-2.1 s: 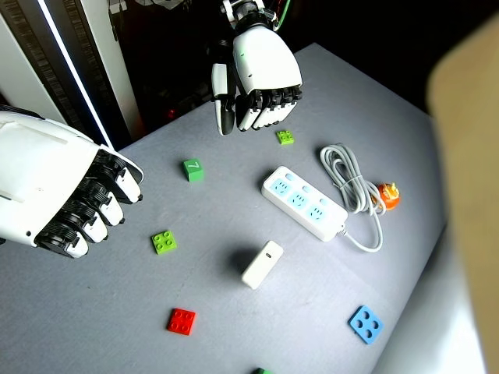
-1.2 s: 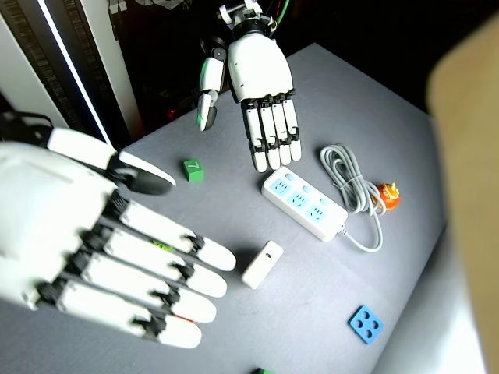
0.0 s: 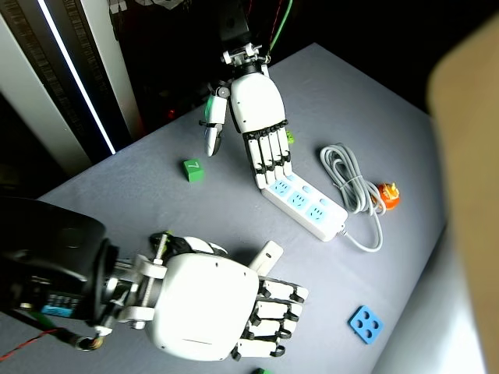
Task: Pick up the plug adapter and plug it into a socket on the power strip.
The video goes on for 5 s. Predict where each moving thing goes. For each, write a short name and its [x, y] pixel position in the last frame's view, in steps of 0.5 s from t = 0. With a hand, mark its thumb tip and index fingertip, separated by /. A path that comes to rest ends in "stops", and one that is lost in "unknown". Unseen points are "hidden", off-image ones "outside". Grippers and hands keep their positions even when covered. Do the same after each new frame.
white plug adapter: [262, 265] [262, 265] [262, 265] [262, 265] [262, 265] [262, 265] [262, 265] [266, 262] [272, 259] [276, 256] hidden
left robot hand: [229, 256]/[306, 295] [243, 246]/[319, 277] [247, 247]/[323, 278] [244, 251]/[318, 281] [244, 250]/[316, 279] [245, 250]/[317, 279] [254, 251]/[301, 276] [259, 250]/[295, 270] [264, 249]/[293, 264] [273, 244]/[296, 254] [300, 221]/[324, 227]

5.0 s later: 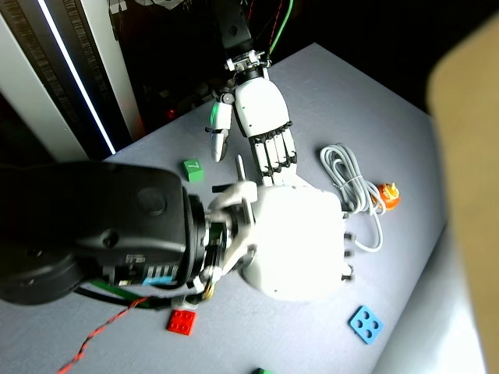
white plug adapter: hidden hidden hidden hidden [317, 256] [328, 218] [332, 205] [330, 207] [328, 209] [325, 206] [324, 207]
left robot hand: [300, 221]/[324, 227] [293, 230]/[318, 234] [281, 254]/[307, 262] [293, 258]/[318, 269] [320, 237]/[343, 249] [329, 203]/[350, 215] [329, 192]/[350, 204] [327, 194]/[348, 205] [325, 195]/[345, 207] [322, 192]/[342, 203] [321, 193]/[341, 204]

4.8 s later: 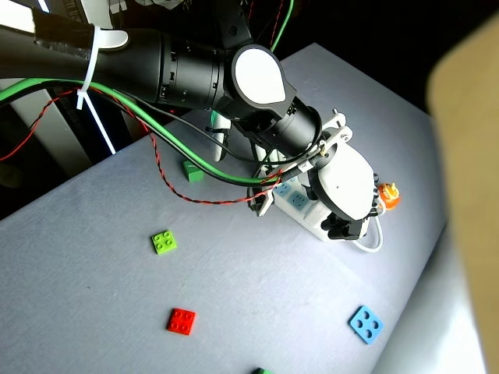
left robot hand: [322, 192]/[342, 203] [320, 196]/[340, 207] [320, 195]/[341, 207] [323, 194]/[343, 206] [322, 194]/[343, 206] [318, 196]/[338, 207] [315, 197]/[334, 209] [314, 198]/[334, 210] [313, 198]/[336, 210] [308, 195]/[345, 207] [307, 183]/[354, 195]

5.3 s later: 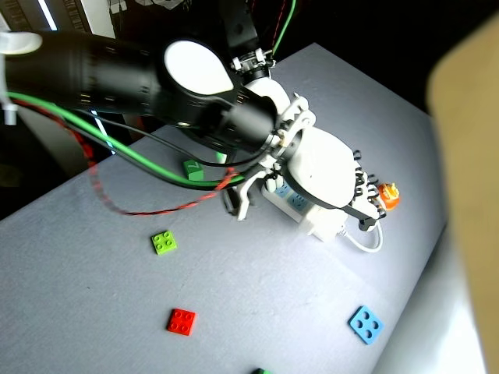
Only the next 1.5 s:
left robot hand: [306, 176]/[359, 188] [276, 175]/[329, 192] [228, 171]/[274, 185] [213, 174]/[257, 190]
right robot hand: [221, 163]/[271, 191] [236, 164]/[288, 185] [246, 160]/[293, 171] [264, 151]/[296, 149]

